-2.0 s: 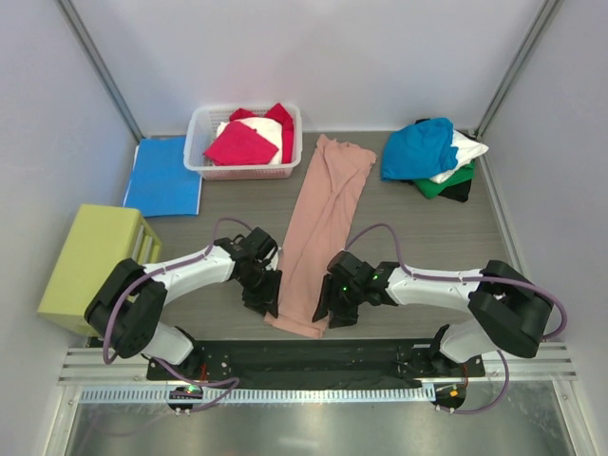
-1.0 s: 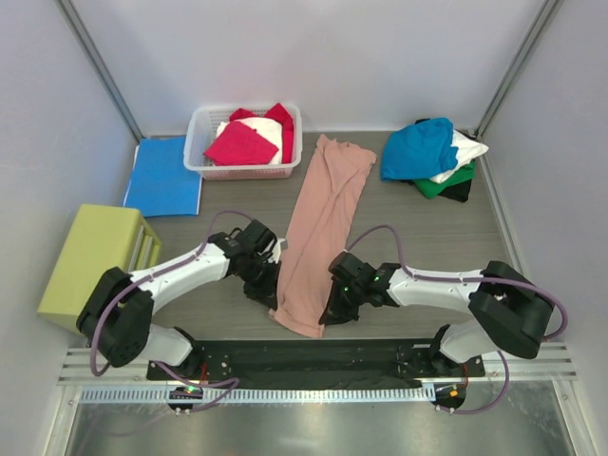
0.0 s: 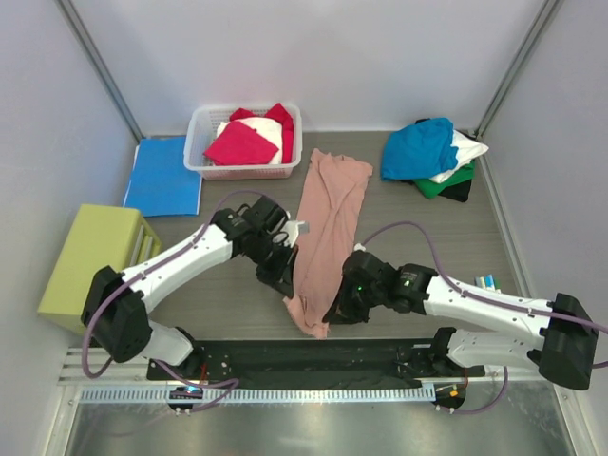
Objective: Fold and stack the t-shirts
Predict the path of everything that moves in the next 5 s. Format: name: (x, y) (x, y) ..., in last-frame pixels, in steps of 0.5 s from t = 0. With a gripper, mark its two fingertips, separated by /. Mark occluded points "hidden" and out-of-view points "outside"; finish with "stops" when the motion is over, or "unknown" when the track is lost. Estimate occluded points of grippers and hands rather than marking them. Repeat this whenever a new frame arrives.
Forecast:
pink t-shirt: (328, 235) (329, 219) (329, 217) (329, 217) (326, 209) (321, 207) (321, 207) (326, 203) (340, 194) stops
robot's left gripper: (292, 295)/(292, 295) (292, 233)/(292, 233) (300, 229)/(300, 229) (301, 231)/(301, 231) (299, 212)/(300, 212) (275, 222)/(298, 219) (245, 194)/(268, 189) (205, 187)/(227, 179) (214, 208)/(234, 198) (230, 212)/(249, 207) (238, 223)/(257, 219)
robot's right gripper: (326, 319)/(326, 319) (344, 256)/(344, 256) (346, 254)/(346, 254) (334, 241)/(342, 246) (350, 213)/(361, 221) (350, 206)/(364, 217) (282, 204)/(299, 213) (304, 211)/(320, 223) (309, 210)/(329, 222) (332, 254)/(354, 265) (302, 197)/(323, 208)

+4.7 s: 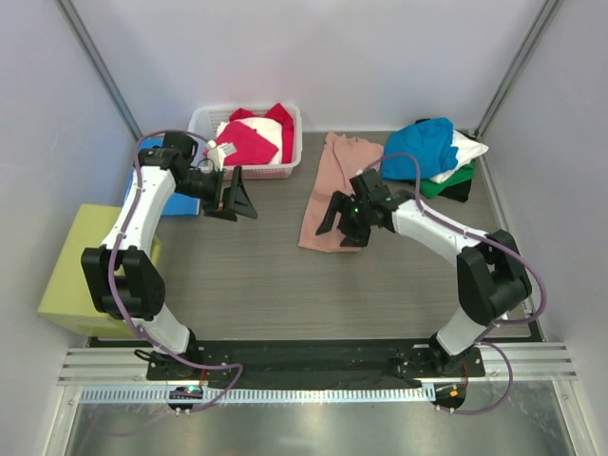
robot's left gripper: (238, 219)/(257, 215) (238, 225)/(256, 221) (237, 226)/(256, 222) (237, 226)/(256, 222) (239, 225)/(258, 222) (268, 248)/(293, 250) (283, 243)/(307, 246) (304, 249)/(320, 254) (308, 249)/(320, 252) stops
robot's right gripper: (317, 233)/(340, 244) (314, 224)/(335, 236) (323, 226)/(346, 241) (338, 223)/(360, 238) (344, 218)/(369, 233) (359, 250)/(385, 264) (359, 256)/(380, 268) (356, 250)/(375, 260) (354, 247)/(374, 258) (357, 249)/(370, 256) (361, 251)/(365, 254)

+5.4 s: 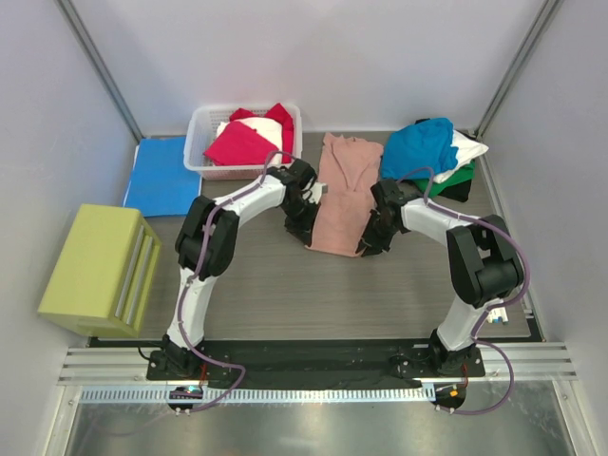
pink t-shirt: (345, 194) (335, 205) (319, 234) (322, 247) (324, 251) (323, 246) (326, 236) (325, 229) (324, 221) stops
robot's left gripper: (310, 244)/(310, 244) (303, 260)/(303, 260) (284, 283)/(284, 283) (291, 290)/(291, 290) (290, 282)/(290, 282) (289, 268)/(289, 269) (274, 256)/(274, 256) (269, 259)/(269, 259) (268, 260)/(268, 260) (268, 260)/(268, 260) (247, 226)/(248, 226)
robot's right gripper: (358, 252)/(362, 254) (341, 266)/(343, 267) (342, 289)/(344, 290) (354, 298)/(355, 300) (350, 299)/(352, 300) (339, 277)/(341, 278) (345, 227)/(347, 228) (321, 186)/(323, 188) (313, 185)/(335, 200) (322, 168)/(348, 181) (296, 195)/(320, 208)

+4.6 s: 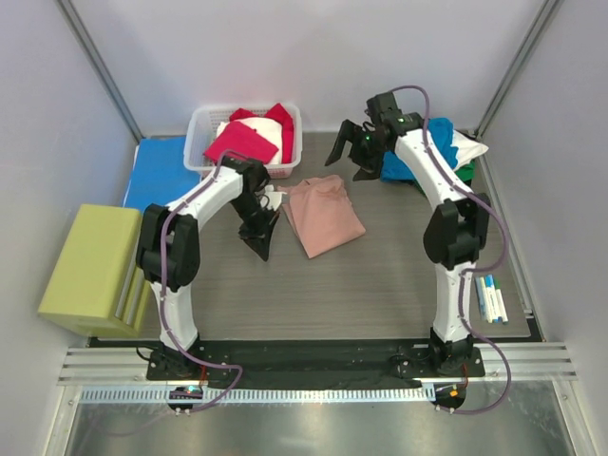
pink t-shirt: (323, 215) (323, 217) (323, 220) (309, 259) stops
robot's left gripper: (267, 259)/(267, 259) (244, 225)/(245, 225) (247, 229)/(247, 229) (249, 229)/(249, 228) (250, 230)/(251, 230) (252, 230)/(253, 230) (256, 231)/(256, 231) stops
robot's right gripper: (326, 165)/(352, 179) (289, 203)/(312, 216) (286, 213)/(306, 228) (275, 258)/(297, 269) (274, 224)/(295, 238) (291, 213)/(309, 229) (285, 196)/(302, 213) (309, 170)/(326, 186) (314, 212)/(333, 228) (305, 215)/(324, 230) (297, 220)/(317, 235)

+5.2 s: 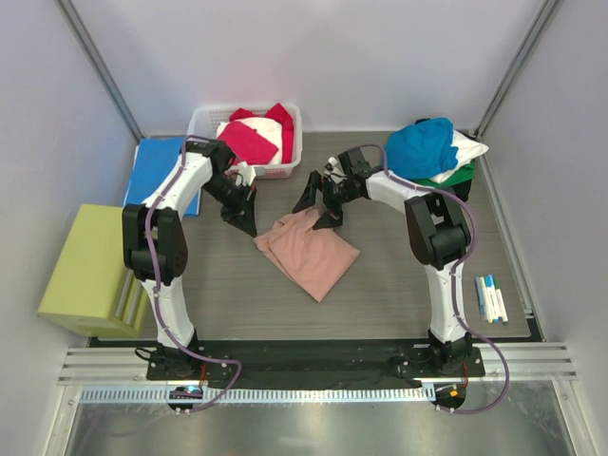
pink t-shirt: (307, 253) (306, 252) (303, 251) (302, 251) (302, 251) (301, 249) (301, 249) (301, 249) (280, 246) (266, 244) (314, 202)
robot's right gripper: (294, 212)/(312, 228) (285, 212)/(304, 227) (281, 215)/(296, 231) (279, 198)/(294, 215) (274, 219)/(288, 238) (287, 204)/(302, 221) (340, 230)/(358, 250) (334, 236)/(350, 257) (314, 237)/(323, 251) (305, 248)/(305, 249) (339, 178)/(340, 179)

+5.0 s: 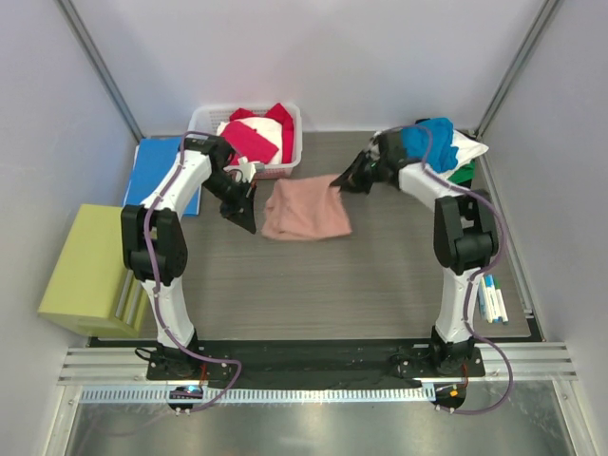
pink t-shirt: (306, 208) (403, 141) (429, 142) (434, 148) (434, 150) (433, 151) (432, 152) (433, 151) (430, 154) (431, 153) (427, 157)
robot's left gripper: (256, 232)/(256, 232) (254, 234)/(255, 234) (254, 235)/(254, 235) (253, 235)/(253, 235) (252, 236)/(252, 236) (250, 235)/(250, 235) (247, 234)/(247, 234) (245, 233)/(245, 233) (241, 237)/(241, 237) (242, 232)/(243, 232) (240, 231)/(245, 231)
robot's right gripper: (333, 187)/(334, 188) (418, 123)/(419, 123) (468, 136)/(468, 137) (467, 137)/(476, 158) (443, 95)/(461, 122) (416, 126)/(432, 149) (417, 120)/(432, 142) (423, 99)/(431, 122) (424, 114)/(428, 138) (422, 111)/(427, 136) (408, 133)/(417, 156)

